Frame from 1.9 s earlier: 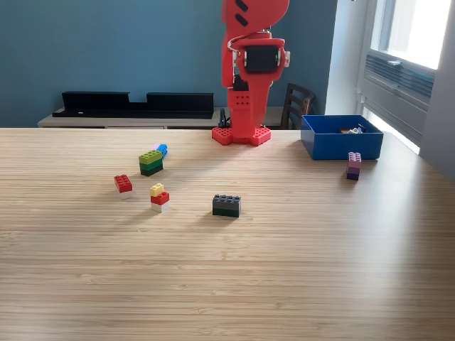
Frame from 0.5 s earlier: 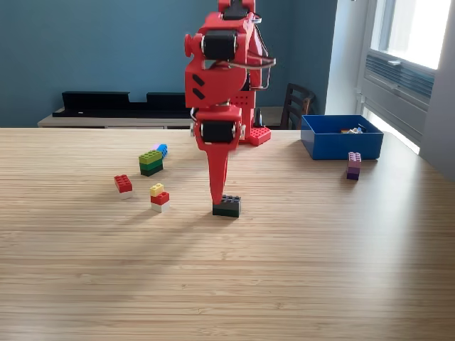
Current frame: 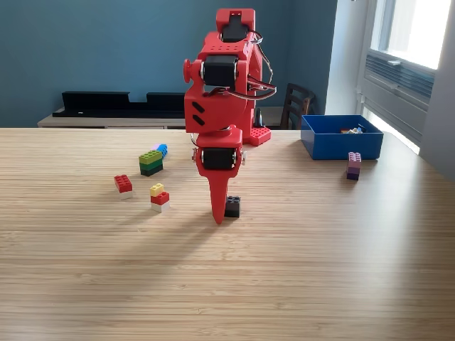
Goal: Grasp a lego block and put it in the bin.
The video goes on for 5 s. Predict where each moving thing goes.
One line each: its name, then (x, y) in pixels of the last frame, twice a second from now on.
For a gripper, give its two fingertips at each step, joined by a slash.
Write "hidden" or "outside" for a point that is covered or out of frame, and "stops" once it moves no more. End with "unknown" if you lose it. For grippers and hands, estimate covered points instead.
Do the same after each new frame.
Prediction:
gray and dark green lego block: (227, 206) (232, 205) (276, 155) (339, 100) (349, 103) (334, 124) (331, 128) (327, 131) stops
gripper: (222, 211)/(219, 221) (233, 211)/(232, 215) (245, 188)/(245, 191) (336, 111)/(342, 111) (345, 110)/(351, 110) (343, 107)/(358, 108) (346, 108)/(347, 108) (307, 120)/(307, 120) (290, 129)/(291, 129) (288, 131)/(288, 131) (218, 141)/(218, 141)

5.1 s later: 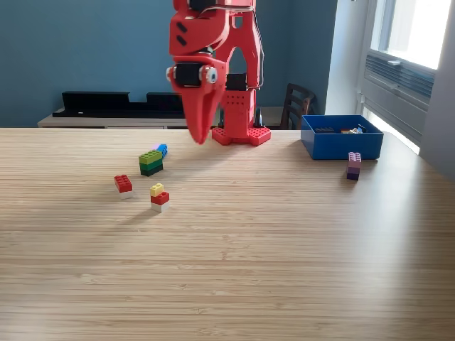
red and white lego block: (124, 187) (124, 187) (124, 187) (124, 187) (124, 187) (124, 187) (125, 187) (138, 173) (215, 136) (328, 109) (345, 116)
gripper: (200, 145)/(200, 145) (152, 151)/(136, 149) (149, 153)/(129, 151) (147, 165)/(126, 164) (129, 177)/(108, 177) (126, 189)/(105, 190) (125, 192)/(118, 193) (139, 187)/(132, 188) (196, 131)/(190, 131) (335, 120)/(340, 121) (344, 111)/(350, 112)

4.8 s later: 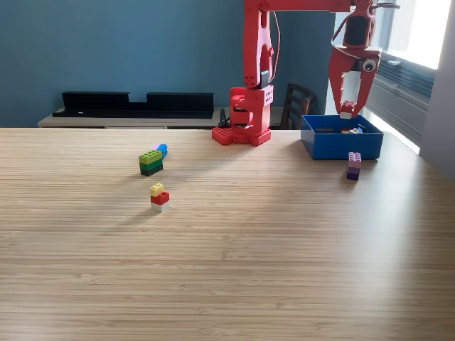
red and white lego block: (348, 109) (341, 126) stops
gripper: (343, 116)/(349, 117) (341, 111)/(356, 112) (341, 112)/(342, 112) (290, 121)/(290, 121) (270, 123)/(270, 123) (251, 125)/(251, 125) (183, 144)/(182, 144) (181, 155)/(170, 156) (162, 162)/(146, 166) (154, 193)/(137, 200) (172, 201)/(160, 211)

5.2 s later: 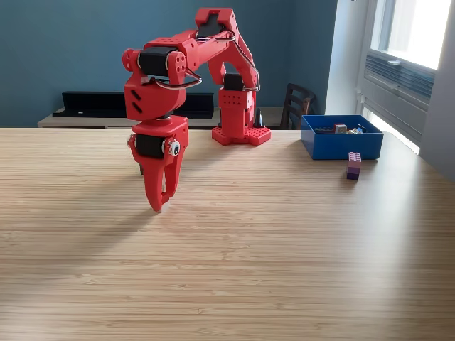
yellow, red and white lego block: (161, 198) (164, 195) (224, 152) (284, 108) (352, 102) (346, 119) (350, 133) stops
gripper: (169, 201)/(159, 209) (166, 203)/(161, 206) (172, 198)/(167, 201) (263, 124)/(264, 124) (348, 112)/(354, 112) (343, 111)/(353, 112) (344, 113)/(349, 113) (312, 115)/(313, 115) (276, 130)/(276, 130) (265, 131)/(265, 131) (316, 135)/(316, 135)

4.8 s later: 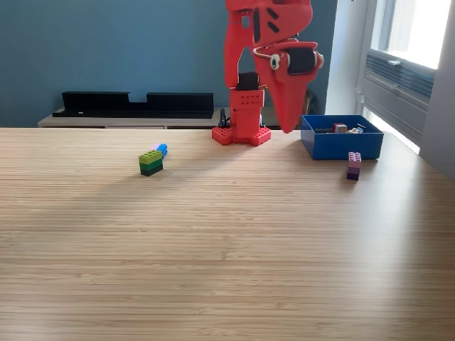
pink and purple lego block: (354, 166) (354, 166) (354, 166) (358, 161) (364, 153) (384, 126) (376, 123) (371, 122) (381, 130) stops
blue bin: (341, 137) (341, 137) (341, 137) (341, 137) (341, 137) (341, 137) (341, 137) (343, 137) (351, 138) stops
gripper: (289, 134)/(289, 134) (336, 135)/(337, 135) (334, 159)/(359, 164) (346, 171)/(374, 177) (348, 171)/(354, 173) (379, 135)/(387, 135) (370, 130)/(376, 131) (360, 125)/(366, 127) (373, 121)/(390, 122) (391, 97)/(391, 97) (299, 122)/(299, 122)

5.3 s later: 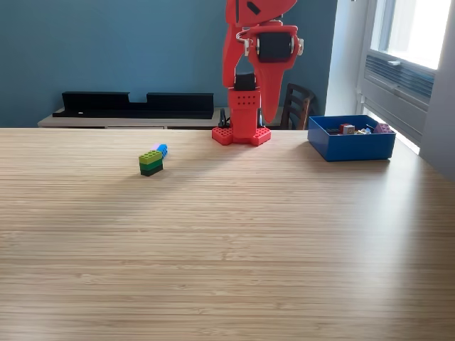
lime and green lego block: (151, 163) (151, 163) (151, 163) (151, 163) (151, 163) (151, 163) (151, 163) (151, 163) (151, 163) (152, 163) (157, 153)
gripper: (271, 123)/(271, 123) (262, 124)/(262, 124) (178, 146)/(178, 146) (145, 148)/(144, 148) (164, 159)/(163, 159) (167, 160)/(165, 161) (170, 156)/(156, 164) (177, 151)/(163, 162) (160, 156)/(146, 165) (159, 165)/(146, 171) (155, 166)/(144, 170)

